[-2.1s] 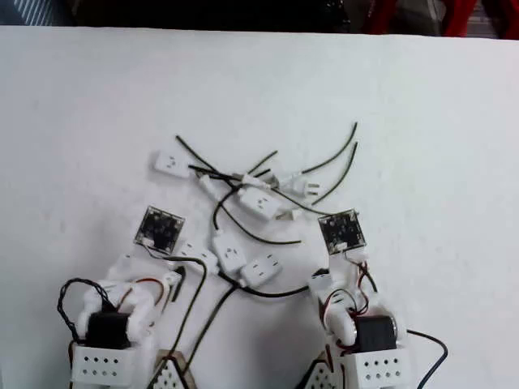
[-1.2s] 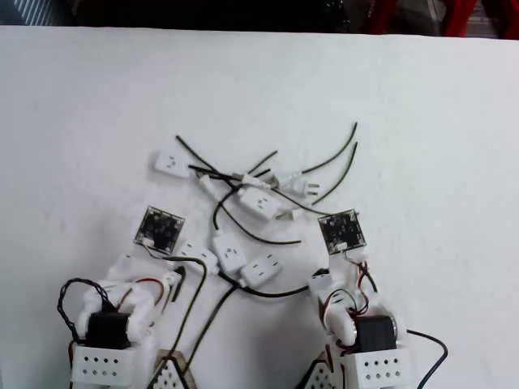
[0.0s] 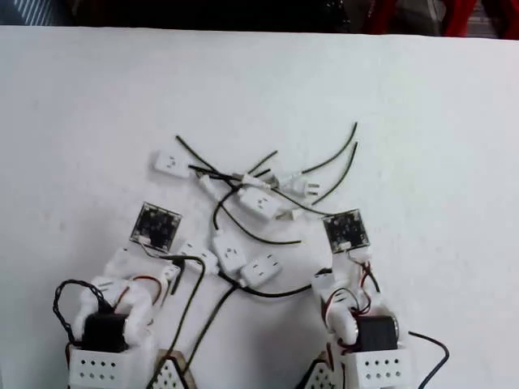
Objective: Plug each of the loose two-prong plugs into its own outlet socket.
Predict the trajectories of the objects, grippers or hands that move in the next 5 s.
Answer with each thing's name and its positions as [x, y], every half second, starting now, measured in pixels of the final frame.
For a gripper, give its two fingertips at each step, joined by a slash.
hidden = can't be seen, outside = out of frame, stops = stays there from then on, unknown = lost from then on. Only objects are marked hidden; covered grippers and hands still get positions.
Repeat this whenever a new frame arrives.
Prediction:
white two-prong plug: [251, 181] [251, 181] [251, 181] [251, 180] [250, 179] [250, 179] [259, 173] stops
right gripper: [324, 269]/[336, 266] [306, 242]/[323, 236] [288, 215]/[311, 207] [277, 202]/[305, 193] [277, 212]/[308, 203] [299, 214]/[327, 209] [321, 215]/[348, 209] [319, 236]/[346, 229] [318, 230]/[344, 224] [317, 224]/[341, 219] [322, 222]/[337, 219]

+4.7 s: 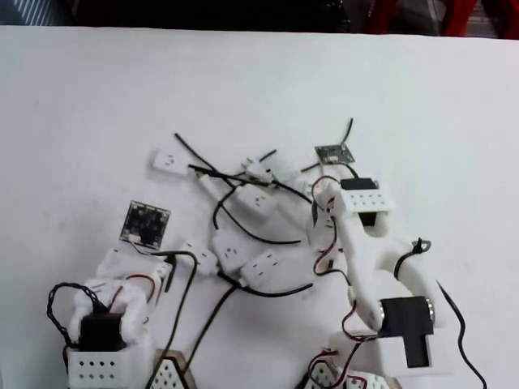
white two-prong plug: hidden hidden hidden hidden hidden [374, 191] [270, 191] [251, 222] [231, 253] [250, 240] [270, 224]
left gripper: [158, 252]/[173, 255] [158, 252]/[173, 255] [158, 252]/[173, 255] [158, 252]/[173, 255] [158, 252]/[173, 255] [151, 233]/[171, 237] [131, 186]/[165, 185] [162, 187]/[195, 194] [193, 189]/[226, 202] [162, 188]/[195, 197] [138, 185]/[171, 190]
right gripper: [319, 222]/[340, 218] [324, 221]/[335, 220] [324, 224]/[335, 222] [347, 218]/[359, 217] [371, 212]/[383, 211] [367, 193]/[382, 192] [261, 189]/[277, 185] [237, 219]/[252, 211] [213, 250]/[227, 237] [233, 229]/[248, 224] [255, 210]/[270, 210]

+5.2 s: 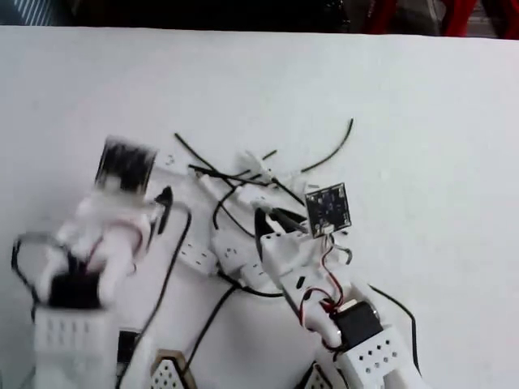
white two-prong plug: [273, 223] [281, 220] [305, 211] [324, 203] [324, 203] [324, 203] [324, 203] [322, 204] [319, 204] [319, 204] [286, 218]
white outlet socket: [198, 258] [198, 258] [198, 258] [198, 257] [200, 251] hidden hidden hidden [197, 228] hidden [197, 228]
white outlet socket: [261, 270] [261, 270] [261, 270] [262, 268] [268, 261] [267, 248] [266, 242] stops
left gripper: [136, 183]/[169, 186] [156, 199]/[175, 217] [180, 221]/[185, 249] [200, 238]/[193, 272] [200, 238]/[194, 264] [178, 212]/[177, 235] [174, 201]/[179, 224] [188, 215]/[198, 236] [189, 214]/[206, 236] [186, 207]/[213, 231] [134, 208]/[167, 220]
right gripper: [259, 208]/[273, 209] [267, 203]/[281, 205] [292, 192]/[307, 196] [313, 183]/[328, 188] [313, 183]/[328, 188] [313, 183]/[328, 188] [313, 183]/[328, 188] [311, 183]/[326, 188] [308, 184]/[323, 189] [308, 184]/[323, 189] [272, 201]/[287, 202]

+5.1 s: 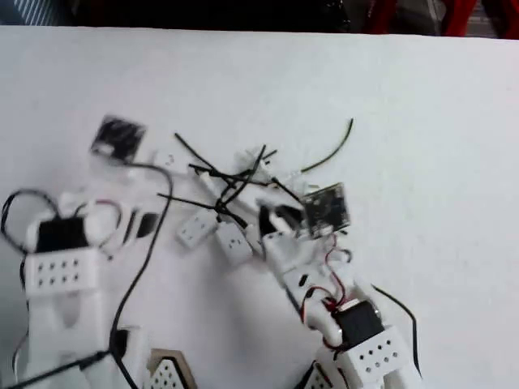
white two-prong plug: [278, 222] [225, 238] [208, 229] hidden hidden hidden hidden hidden hidden hidden hidden
left gripper: [122, 209]/[155, 217] [112, 229]/[146, 232] [100, 232]/[134, 233] stops
right gripper: [264, 205]/[278, 206] [208, 228]/[222, 221] [191, 230]/[204, 221] [188, 231]/[200, 221] [188, 231]/[199, 221] [188, 232]/[199, 221] [188, 236]/[199, 225] [187, 232]/[197, 222] [192, 226]/[202, 215] stops

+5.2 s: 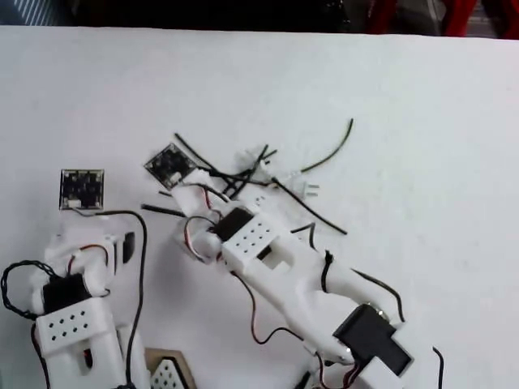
right gripper: [191, 225]/[202, 215] [190, 224]/[200, 213] [187, 222]/[197, 211] [184, 221]/[195, 211] [182, 221]/[193, 210] [180, 222]/[190, 212] [178, 224]/[189, 213] [186, 222]/[197, 212] [217, 186]/[229, 177] [248, 157]/[260, 150] [266, 143]/[284, 134]

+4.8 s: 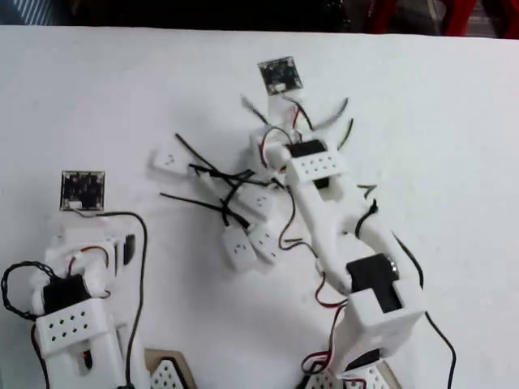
white two-prong plug: [259, 166] [259, 166] [259, 166] [259, 165] [261, 164] [263, 166] [266, 167] [267, 168] [268, 168] [272, 165] [278, 160]
white two-prong plug: hidden [299, 188] [299, 188] [298, 193] [297, 202] [301, 215] [301, 222] [298, 225] [298, 226] [305, 220] [316, 211]
right gripper: [266, 143]/[278, 137] [265, 144]/[292, 130] [271, 164]/[298, 152] [275, 174]/[301, 162] [283, 180]/[307, 170] [295, 193]/[317, 185] [291, 195]/[312, 188] [287, 194]/[303, 189] [288, 194]/[300, 190] [294, 189]/[306, 185] [305, 179]/[317, 175]

